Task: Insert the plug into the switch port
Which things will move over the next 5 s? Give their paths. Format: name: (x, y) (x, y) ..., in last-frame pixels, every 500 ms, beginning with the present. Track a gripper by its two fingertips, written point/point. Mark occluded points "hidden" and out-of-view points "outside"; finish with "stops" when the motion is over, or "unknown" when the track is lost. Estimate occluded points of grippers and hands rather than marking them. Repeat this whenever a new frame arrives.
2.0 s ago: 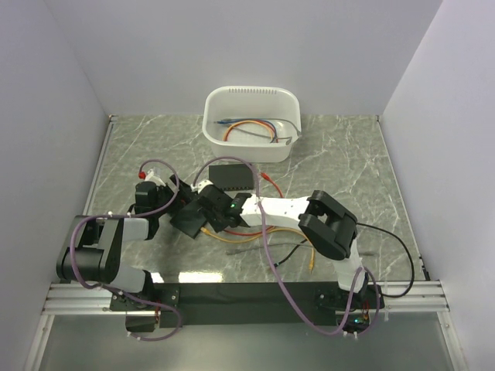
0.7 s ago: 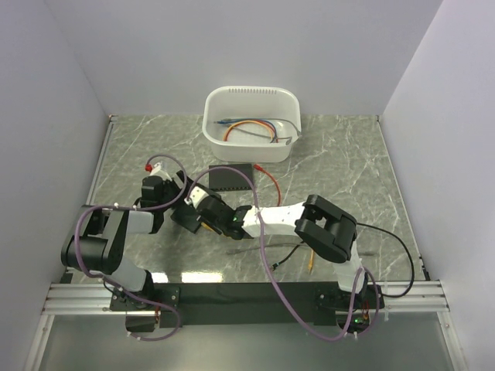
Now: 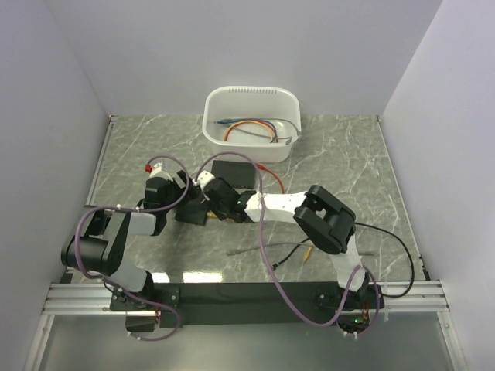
black network switch: (193, 204) (194, 206) (192, 214) (193, 215) (193, 216) (193, 216) (193, 216) (193, 216) (193, 216) (193, 216) (186, 219)
red ethernet cable: (255, 202) (254, 206) (253, 214) (253, 216) (252, 217) (252, 217) (252, 217) (252, 217) (252, 217) (252, 217) (249, 223)
yellow ethernet cable: (269, 226) (264, 233) (258, 240) (258, 240) (257, 240) (257, 240) (257, 240) (257, 240) (257, 240) (257, 240) (252, 245)
robot's left gripper: (186, 194)/(203, 186) (189, 190)/(206, 183) (194, 194)/(211, 187) (191, 197)/(208, 189) (188, 196)/(207, 187) (183, 199)/(204, 188) (166, 184)/(187, 171) (192, 205)/(214, 205) (201, 213)/(219, 221) stops
robot's right gripper: (217, 209)/(217, 209) (212, 218)/(212, 218) (211, 227)/(211, 227) (211, 226)/(211, 226) (208, 225)/(208, 225) (198, 212)/(206, 205) (220, 203)/(231, 196) (218, 206)/(228, 202) (214, 216)/(224, 213) (216, 206)/(226, 205) (200, 226)/(209, 224)

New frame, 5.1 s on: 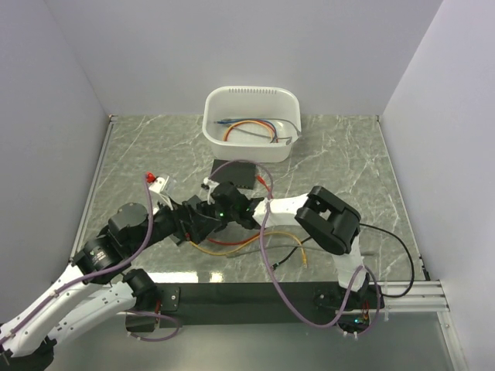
grey ethernet cable: (300, 250) (300, 251) (300, 251) (300, 251) (300, 251) (300, 251) (300, 251) (300, 252) (297, 255) (297, 258) (301, 262)
robot's right gripper: (193, 233)/(202, 230) (205, 212)/(216, 209) (251, 185)/(263, 185) (253, 214)/(267, 210) (256, 261)/(268, 253) (238, 266)/(250, 256) (230, 264)/(241, 253) (231, 261)/(242, 250) (229, 260)/(239, 249) (227, 256)/(230, 252) (235, 253)/(237, 250)

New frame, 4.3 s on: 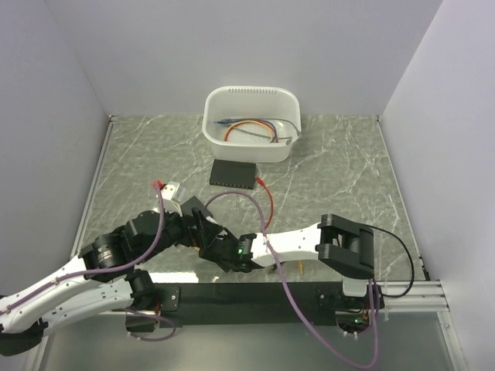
grey ethernet cable: (295, 256) (299, 260) (303, 264) (305, 268) (305, 269) (305, 268) (304, 267) stops
robot's left gripper: (200, 220)/(222, 226) (200, 221)/(222, 227) (203, 220)/(226, 225) (216, 223)/(236, 223) (232, 219)/(248, 219) (241, 224)/(251, 224) (246, 222)/(246, 222) (243, 221)/(243, 221) (243, 222)/(243, 222) (243, 222)/(243, 222) (237, 223)/(245, 222)
robot's right gripper: (225, 259)/(234, 249) (229, 254)/(231, 251) (236, 246)/(238, 244) (246, 238)/(248, 236) (245, 238)/(247, 236) (246, 234)/(248, 233) (244, 233)/(251, 228) (244, 234)/(252, 228) (241, 237)/(248, 232) (241, 235)/(245, 232) (243, 233)/(244, 232)

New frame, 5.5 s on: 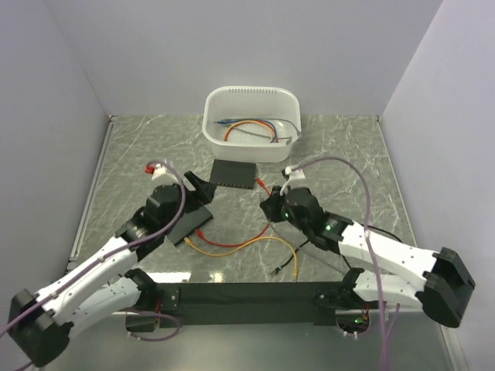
black network switch: (233, 174) (233, 174) (233, 176) (234, 178) (231, 189) stops
grey ethernet cable: (309, 251) (306, 237) (306, 232) (305, 228) (306, 232) (305, 244) (300, 251) (299, 249) (298, 248) (296, 246) (295, 244)
robot's left gripper: (196, 192)/(215, 184) (198, 178)/(213, 171) (210, 174)/(224, 168) (212, 180)/(225, 174) (207, 199)/(222, 193) (202, 180)/(217, 175) (211, 184)/(225, 180) stops
robot's right gripper: (262, 204)/(264, 204) (259, 181)/(260, 181) (256, 179)/(257, 180) (252, 174)/(253, 174) (250, 182)/(251, 182) (247, 212)/(248, 211) (238, 222)/(240, 221) (233, 218)/(235, 217) (236, 217)/(237, 216) (233, 215)/(235, 215) (235, 213)/(237, 212)

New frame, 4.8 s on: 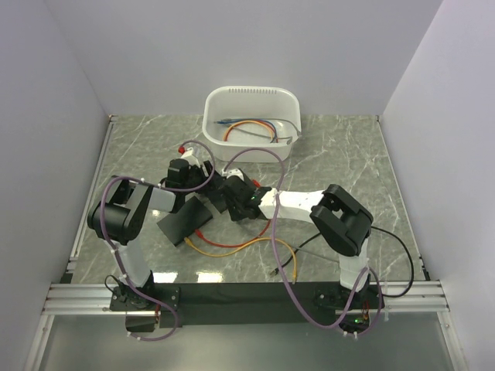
grey ethernet cable: (295, 245) (295, 242) (295, 241) (295, 240) (296, 239) (296, 239) (296, 239) (297, 237) (297, 237) (297, 235) (296, 232)
robot's right gripper: (234, 214)/(236, 214) (236, 211)/(238, 210) (237, 209)/(239, 208) (237, 209)/(239, 208) (237, 208)/(239, 207) (238, 206)/(240, 206) (238, 206)/(240, 206) (241, 206)/(242, 205) (241, 205)/(242, 204) (241, 203)/(242, 203) (236, 198)/(237, 197)

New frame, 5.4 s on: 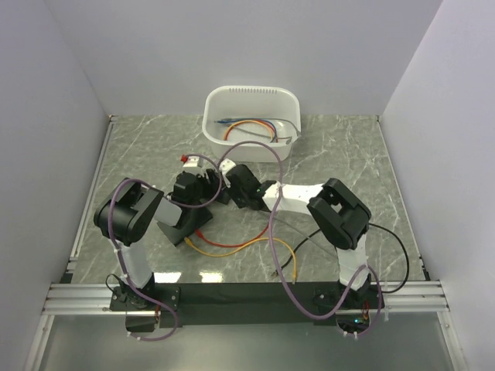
black network switch: (229, 182) (230, 192) (230, 193) (232, 188) (234, 183) (235, 180) stops
grey ethernet cable: (295, 230) (297, 240) (296, 244) (298, 241) (299, 235) (300, 229) (300, 225) stops
robot's left gripper: (210, 182)/(224, 182) (216, 185)/(230, 185) (217, 184)/(231, 184) (220, 184)/(233, 185) (219, 182)/(232, 183) (219, 181)/(234, 182) (220, 179)/(235, 181) (221, 178)/(235, 180) (220, 178)/(236, 178) (218, 182)/(234, 180) (210, 189)/(229, 184)
robot's right gripper: (236, 198)/(237, 197) (228, 215)/(229, 214) (233, 214)/(234, 213) (241, 208)/(242, 207) (242, 200)/(243, 199) (242, 197)/(244, 196) (243, 194)/(244, 193) (243, 193)/(244, 192) (240, 191)/(244, 188) (232, 188)/(242, 182) (258, 188)/(269, 185)

